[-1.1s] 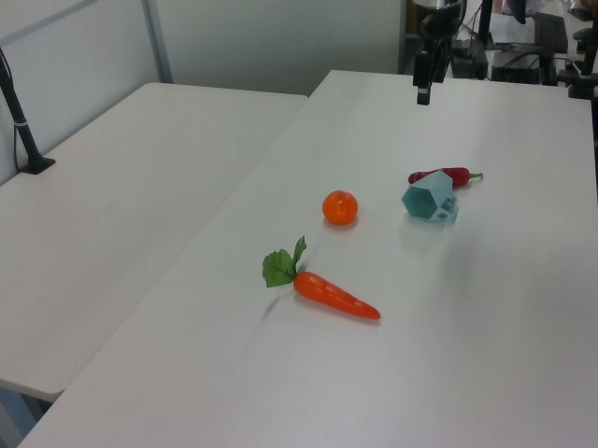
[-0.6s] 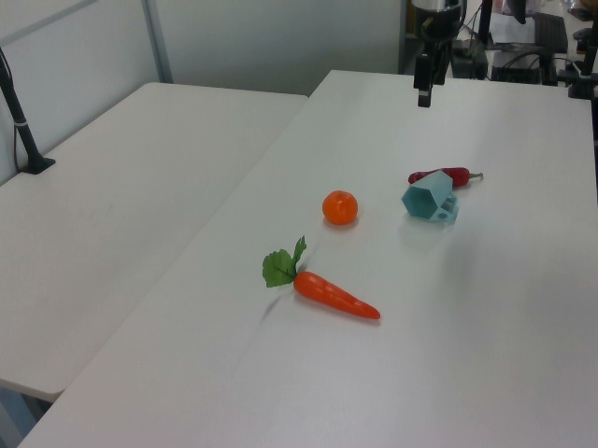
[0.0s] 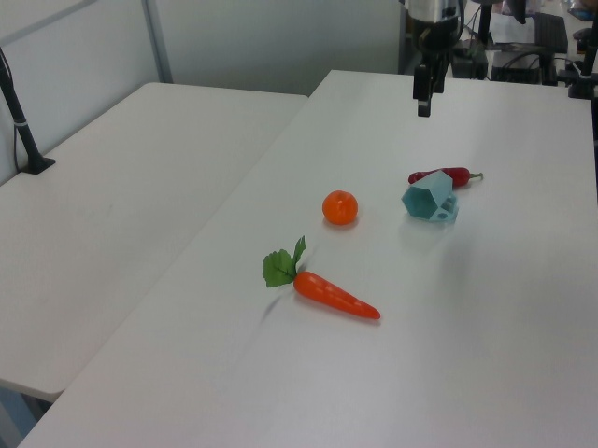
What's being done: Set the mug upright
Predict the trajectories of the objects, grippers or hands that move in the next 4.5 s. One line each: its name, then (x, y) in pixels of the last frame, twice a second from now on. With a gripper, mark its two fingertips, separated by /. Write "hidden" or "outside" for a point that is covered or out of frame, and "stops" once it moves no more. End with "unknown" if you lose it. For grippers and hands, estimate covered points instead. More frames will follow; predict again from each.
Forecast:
teal hexagonal mug: (431, 197) (431, 197) (431, 197) (431, 197) (434, 192) (439, 179) (425, 187) (401, 205) (399, 226) (399, 226)
gripper: (443, 96)/(430, 117) (445, 126)/(433, 159) (439, 161)/(429, 197) (446, 167)/(439, 194) (447, 175)/(445, 185) (451, 168)/(450, 173) (436, 176)/(435, 180) (405, 196)/(405, 200) (402, 200)/(400, 210) (409, 151)/(402, 175)

